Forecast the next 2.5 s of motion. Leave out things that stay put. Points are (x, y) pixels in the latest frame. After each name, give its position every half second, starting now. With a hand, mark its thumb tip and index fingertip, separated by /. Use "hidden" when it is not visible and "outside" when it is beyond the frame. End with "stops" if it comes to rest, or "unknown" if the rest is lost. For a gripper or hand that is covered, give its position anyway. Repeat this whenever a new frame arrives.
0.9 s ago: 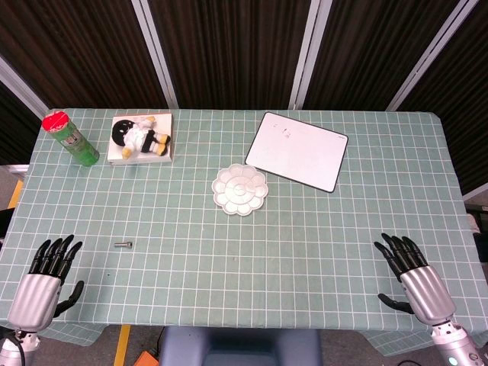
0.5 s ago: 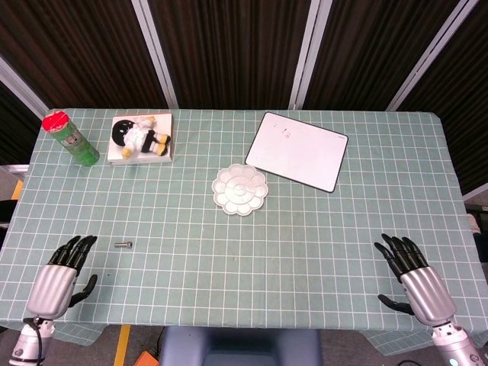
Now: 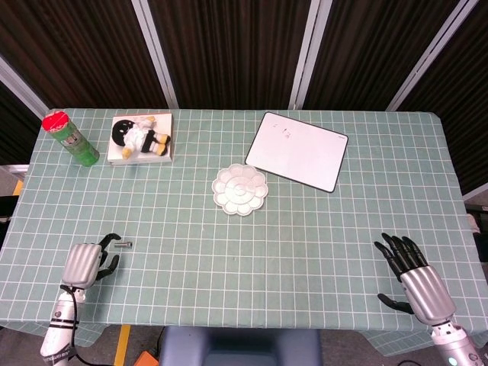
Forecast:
left hand: (117, 256)/(120, 238) (119, 249)/(120, 241) (121, 248)/(120, 241) (121, 246)/(120, 240) (127, 244)/(126, 238) (126, 246)/(127, 230)

